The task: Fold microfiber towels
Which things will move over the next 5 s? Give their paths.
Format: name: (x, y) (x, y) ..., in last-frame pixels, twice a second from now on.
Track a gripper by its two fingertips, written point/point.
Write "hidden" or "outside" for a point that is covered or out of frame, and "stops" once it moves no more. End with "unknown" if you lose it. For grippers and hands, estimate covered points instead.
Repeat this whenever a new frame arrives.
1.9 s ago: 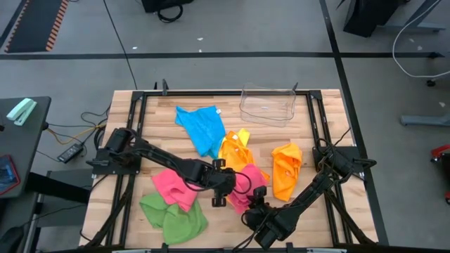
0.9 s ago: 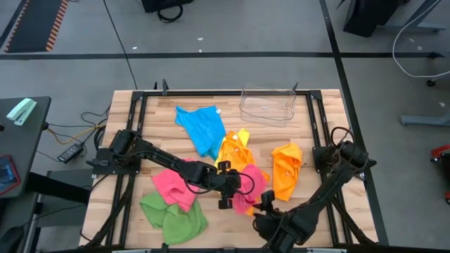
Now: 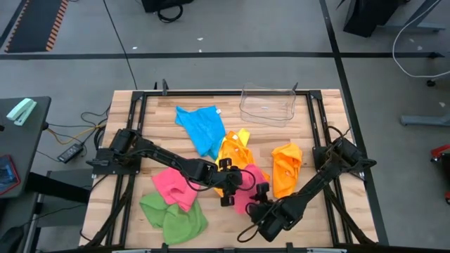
robot's left gripper: (239, 180)/(239, 188) (237, 185)/(236, 193) (230, 185)/(224, 193) (232, 185)/(224, 187) (235, 186)/(228, 188) (234, 185)/(227, 187) (237, 186)/(231, 188) (232, 189)/(232, 189) (226, 193)/(226, 194) (228, 193)/(228, 195) (229, 190)/(229, 192)
robot's right gripper: (252, 205)/(251, 197) (253, 201)/(252, 193) (253, 201)/(253, 193) (253, 201)/(253, 193) (253, 201)/(253, 193) (253, 202)/(252, 194) (252, 203)/(252, 195) (249, 208)/(248, 199) (241, 215)/(240, 206) (237, 220)/(237, 212) (235, 222)/(236, 211)

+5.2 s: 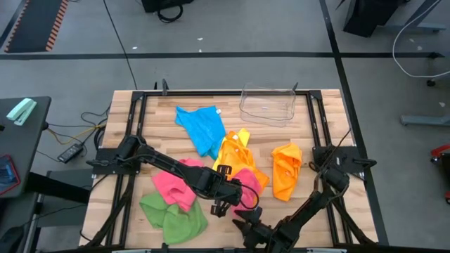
robot's left gripper: (230, 191)/(230, 192) (233, 189)/(233, 190) (231, 190)/(231, 192) (229, 192)/(229, 194) (228, 192)/(228, 194) (228, 192)/(228, 193) (227, 197)/(227, 198) (227, 205)/(227, 206) (228, 201)/(228, 203) (229, 199)/(229, 201) (227, 204)/(227, 206)
robot's right gripper: (233, 217)/(235, 209) (232, 213)/(235, 205) (238, 215)/(242, 207) (237, 210)/(240, 201) (242, 207)/(243, 200) (241, 210)/(241, 203) (238, 222)/(236, 214) (245, 234)/(241, 226) (238, 231)/(234, 224) (230, 226)/(227, 218) (243, 217)/(241, 210)

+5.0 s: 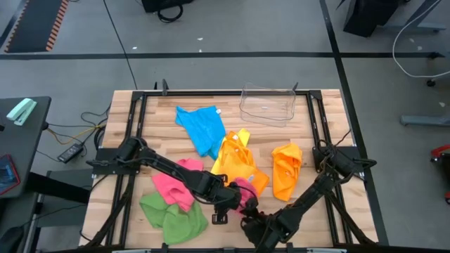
pink microfiber towel: (242, 197) (241, 197) (238, 199) (233, 204) (229, 209) (225, 214) (223, 217) stops
robot's left gripper: (227, 204)/(227, 206) (224, 207)/(223, 208) (220, 207)/(219, 209) (213, 215)/(212, 218) (208, 226)/(207, 230) stops
robot's right gripper: (243, 217)/(241, 210) (240, 218)/(239, 211) (241, 226)/(239, 218) (243, 227)/(240, 219) (241, 233)/(236, 225) (239, 237)/(234, 228) (236, 236)/(230, 228) (238, 230)/(234, 223) (242, 214)/(241, 205) (235, 216)/(234, 207) (230, 210)/(230, 202)

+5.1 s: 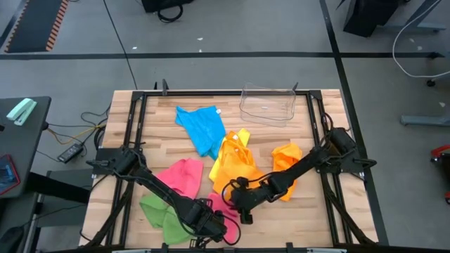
robot's left gripper: (206, 226)/(205, 230) (214, 205)/(213, 209) (227, 209)/(226, 217) (225, 201)/(224, 213) (223, 206)/(223, 209) (223, 199)/(223, 199) (224, 195)/(224, 196) (222, 205)/(221, 207) (219, 212)/(219, 213) (216, 213)/(216, 214) (214, 208)/(213, 212)
robot's right gripper: (230, 209)/(230, 201) (234, 211)/(234, 210) (236, 218)/(236, 218) (238, 220)/(237, 220) (238, 220)/(238, 220) (241, 209)/(241, 208) (244, 199)/(244, 198) (243, 212)/(242, 212) (240, 226)/(240, 226) (238, 229)/(238, 228) (237, 229)/(236, 227)

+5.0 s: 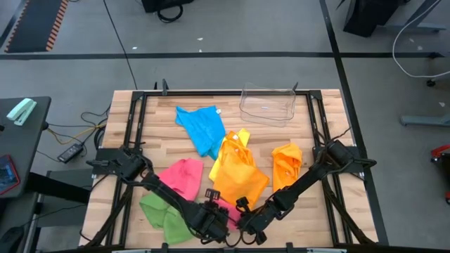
robot's left gripper: (214, 208)/(213, 212) (216, 210)/(215, 217) (214, 198)/(214, 204) (215, 195)/(214, 201) (216, 196)/(215, 201) (216, 197)/(215, 203) (211, 199)/(210, 205) (211, 200)/(210, 204) (216, 207)/(215, 211) (217, 203)/(216, 206) (217, 203)/(216, 206)
robot's right gripper: (237, 229)/(236, 227) (236, 229)/(233, 221) (235, 230)/(231, 222) (234, 230)/(231, 222) (231, 230)/(228, 221) (227, 225)/(224, 219) (228, 227)/(225, 220) (228, 227)/(225, 220) (227, 226)/(224, 220) (227, 225)/(224, 219) (221, 216)/(219, 210)

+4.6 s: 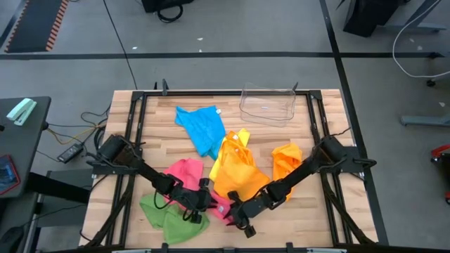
pink microfiber towel: (221, 207) (221, 208) (221, 208) (221, 208) (221, 208) (221, 208) (221, 208) (221, 208) (222, 209) (224, 212) (229, 216)
robot's left gripper: (217, 202)/(216, 206) (217, 202)/(216, 206) (217, 203)/(216, 206) (217, 203)/(216, 206) (217, 202)/(216, 206) (217, 202)/(216, 206) (217, 202)/(216, 206) (217, 202)/(216, 206) (217, 204)/(216, 208) (217, 209)/(215, 215) (225, 212)/(224, 217)
robot's right gripper: (225, 225)/(223, 218) (221, 216)/(219, 210) (223, 220)/(221, 214) (226, 224)/(224, 217) (229, 228)/(227, 222) (235, 232)/(232, 227) (237, 224)/(232, 217) (237, 219)/(233, 215) (235, 219)/(235, 218) (239, 223)/(239, 223) (242, 227)/(241, 226)

